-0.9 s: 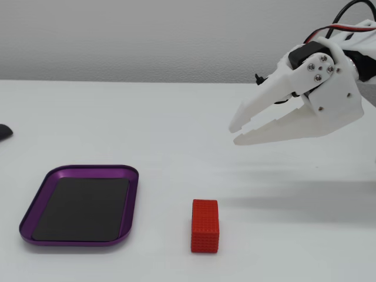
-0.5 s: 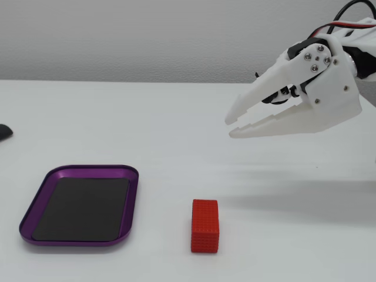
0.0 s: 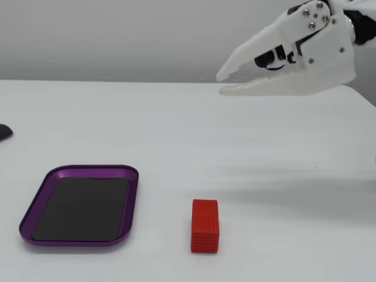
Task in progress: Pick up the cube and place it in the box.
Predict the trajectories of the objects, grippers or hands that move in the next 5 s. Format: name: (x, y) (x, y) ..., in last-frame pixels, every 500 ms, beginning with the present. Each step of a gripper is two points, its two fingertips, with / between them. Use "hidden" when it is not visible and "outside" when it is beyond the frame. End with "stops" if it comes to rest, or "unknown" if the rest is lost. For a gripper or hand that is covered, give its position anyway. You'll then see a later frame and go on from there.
red block: (205, 226) (205, 226) (205, 226) (205, 226) (217, 226) (182, 120) (139, 66) (115, 144) (101, 182) (94, 191) (64, 211)
white robot gripper: (218, 79)/(220, 92) (198, 127)/(227, 140) (179, 174)/(234, 188) (161, 212)/(235, 227) (191, 223)/(234, 227) (157, 112)/(195, 129) (123, 51)/(142, 82) (99, 132)/(117, 155) (83, 171)/(105, 190) (80, 175)/(104, 193) (73, 169)/(104, 193)

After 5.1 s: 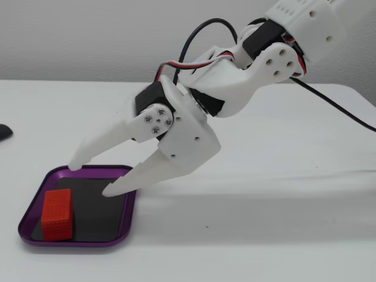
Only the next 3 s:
white robot gripper: (72, 168)/(104, 193) (78, 68)/(112, 107) (197, 19)/(209, 76) (219, 102)/(225, 125) (231, 134)/(235, 147) (232, 130)/(236, 142) (231, 125)/(235, 136)

